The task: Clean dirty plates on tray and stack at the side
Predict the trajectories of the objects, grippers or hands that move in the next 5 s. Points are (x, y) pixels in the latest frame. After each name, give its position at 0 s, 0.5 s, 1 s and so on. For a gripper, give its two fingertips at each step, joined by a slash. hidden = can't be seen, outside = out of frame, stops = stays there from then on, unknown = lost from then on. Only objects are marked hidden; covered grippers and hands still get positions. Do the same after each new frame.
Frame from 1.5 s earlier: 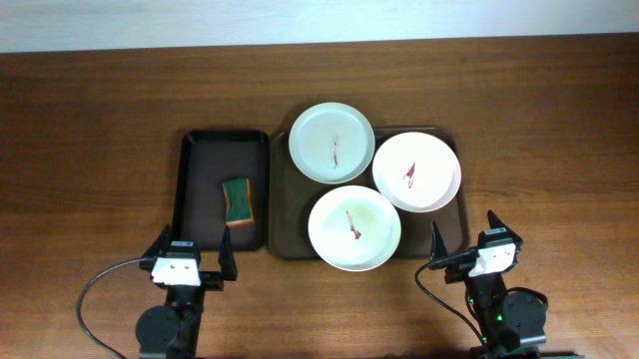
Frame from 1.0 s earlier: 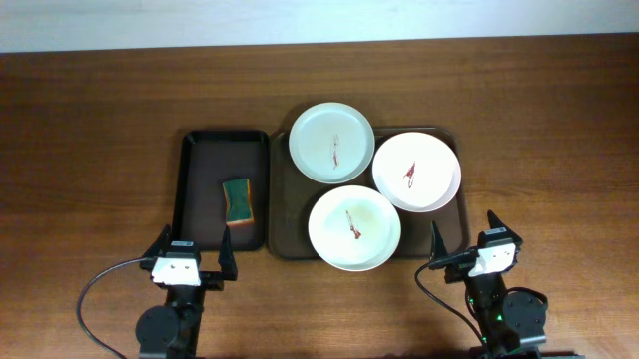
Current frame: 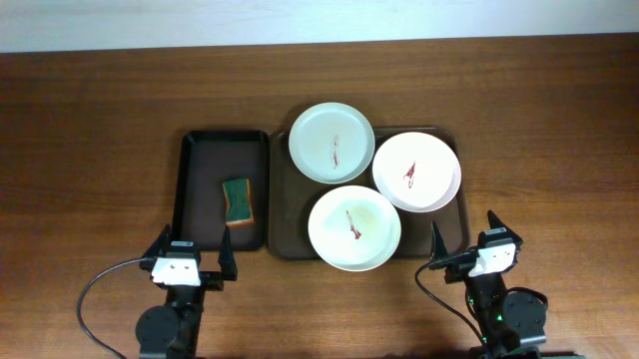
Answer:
green and orange sponge: (238, 201) (238, 201) (238, 201) (238, 201) (238, 201) (238, 203) (240, 206) (235, 177) (230, 152) (226, 148) (227, 157)
robot's left gripper: (172, 226)/(226, 228) (173, 227)/(227, 230) (173, 230)/(226, 231) (174, 203)/(227, 202) (200, 171)/(242, 171) (229, 202)/(252, 202) (243, 206)/(243, 206) (235, 168)/(235, 168) (228, 154)/(228, 154) (224, 150)/(224, 150) (226, 157)/(226, 157)
robot's right gripper: (435, 224)/(486, 213) (435, 223)/(485, 215) (433, 219)/(483, 213) (415, 203)/(461, 198) (406, 205)/(450, 200) (406, 205)/(450, 199) (407, 204)/(449, 199) (404, 218)/(423, 218) (393, 230)/(402, 231) (395, 230)/(397, 231) (396, 230)/(396, 230)

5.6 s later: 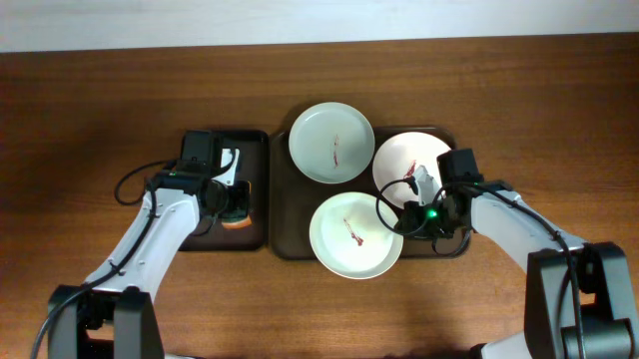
green and orange sponge: (237, 204) (299, 188) (351, 210) (357, 224) (317, 215) (262, 200) (238, 199) stops
cream white plate: (356, 235) (354, 226) (354, 227) (354, 227) (353, 228) (351, 230) (365, 210) (377, 179) (402, 163) (444, 156) (524, 172)
robot's left gripper: (239, 204)/(239, 204) (302, 189)/(302, 189) (359, 214)/(359, 214) (362, 231)/(362, 231) (333, 206)/(333, 206) (248, 187)/(248, 187) (238, 203)/(238, 203) (226, 200)/(253, 201) (240, 194)/(242, 194) (224, 212)/(253, 213) (226, 214)/(251, 215)
robot's right gripper: (396, 230)/(396, 230) (395, 226)/(396, 226) (395, 226)/(396, 226) (396, 226)/(397, 226) (391, 226)/(400, 227) (393, 228)/(394, 228) (417, 195)/(417, 195) (419, 178)/(419, 178) (424, 159)/(424, 159) (474, 164)/(474, 164) (565, 200)/(565, 200)

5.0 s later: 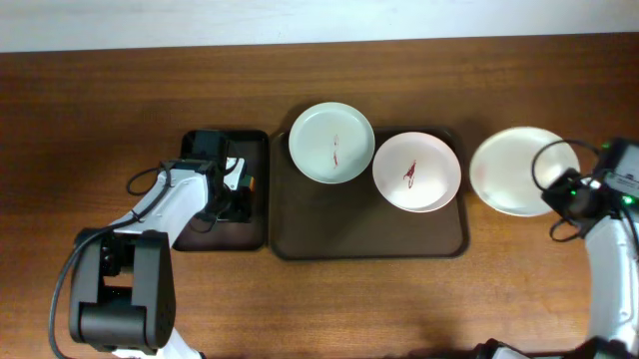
cream white plate: (524, 172) (527, 199) stops
pale blue plate: (332, 143) (332, 143) (332, 143) (332, 143) (332, 143) (332, 143) (324, 171) (326, 206) (327, 215) stops
robot's left gripper: (226, 214)/(251, 215) (223, 198)/(257, 200) (240, 199)/(240, 199) (224, 198)/(256, 200) stops
robot's right gripper: (565, 200)/(565, 200) (547, 211)/(556, 221) (422, 160)/(438, 164) (360, 178)/(379, 179) (351, 177)/(365, 183) (351, 176)/(359, 180) (358, 195)/(358, 196) (367, 219)/(367, 219) (353, 174)/(368, 171) (349, 175)/(365, 166) (354, 188)/(355, 188)

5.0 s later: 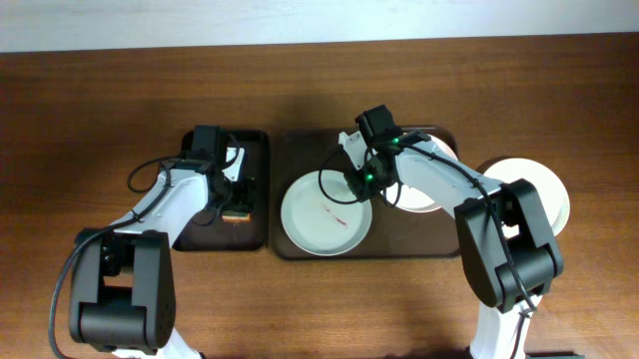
green and orange sponge: (238, 199) (238, 199) (238, 199) (236, 187) (233, 170) (227, 150) (219, 130) (213, 116) (211, 111) (221, 137) (238, 176)
robot's left gripper: (224, 201)/(256, 203) (224, 201)/(255, 203) (224, 199)/(256, 200) (240, 198)/(240, 198) (234, 171)/(234, 171) (227, 148)/(228, 148) (218, 128)/(218, 128) (210, 113)/(210, 113) (209, 110)/(209, 110) (220, 133)/(220, 133) (237, 189)/(237, 189)
robot's right gripper: (355, 188)/(356, 188) (366, 201)/(367, 201) (373, 218)/(373, 218) stops

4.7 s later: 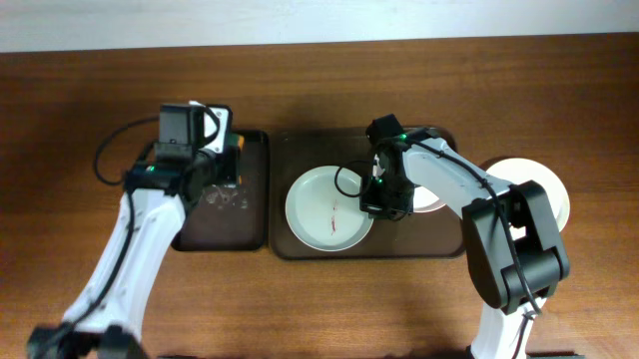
green and orange sponge: (230, 160) (245, 189) (289, 185) (318, 198) (343, 210) (339, 213) (305, 197) (271, 182) (258, 190) (245, 198) (238, 200)
robot's left gripper: (229, 159)/(229, 159) (244, 195)/(244, 195) (296, 184)/(296, 184) (335, 197)/(335, 197) (350, 211)/(350, 211) (343, 219)/(343, 219) (322, 202)/(322, 202) (267, 180)/(267, 180) (242, 199)/(242, 199) (229, 188)/(258, 189) (245, 191)/(245, 191)

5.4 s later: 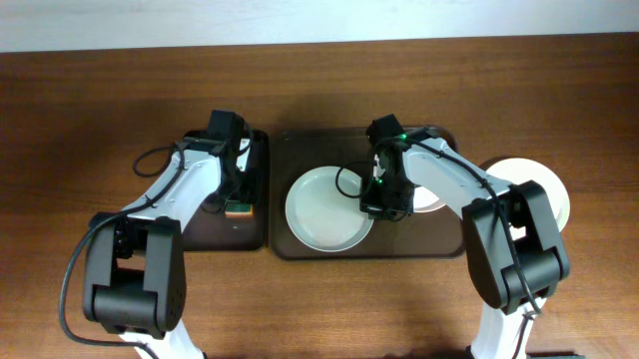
cream white plate: (523, 200) (523, 200) (523, 200) (523, 200) (523, 200) (523, 200) (523, 200) (521, 197) (517, 192) (510, 182) (510, 182)
pale blue plate: (330, 208) (330, 208) (339, 195) (348, 181) (350, 168) (362, 156) (413, 154) (473, 169) (517, 181) (509, 180) (510, 182)
robot's left gripper: (229, 197)/(256, 198) (240, 205)/(246, 205) (227, 204)/(257, 205) (217, 193)/(262, 195) stops
robot's right gripper: (371, 218)/(372, 218) (371, 218)/(372, 218) (369, 213)/(369, 213) (394, 177)/(394, 177) (388, 159)/(388, 159) (386, 150)/(386, 150) (481, 155)/(482, 155) (558, 208)/(559, 208) (539, 210)/(541, 213) (524, 202)/(528, 207) (452, 194)/(471, 204)

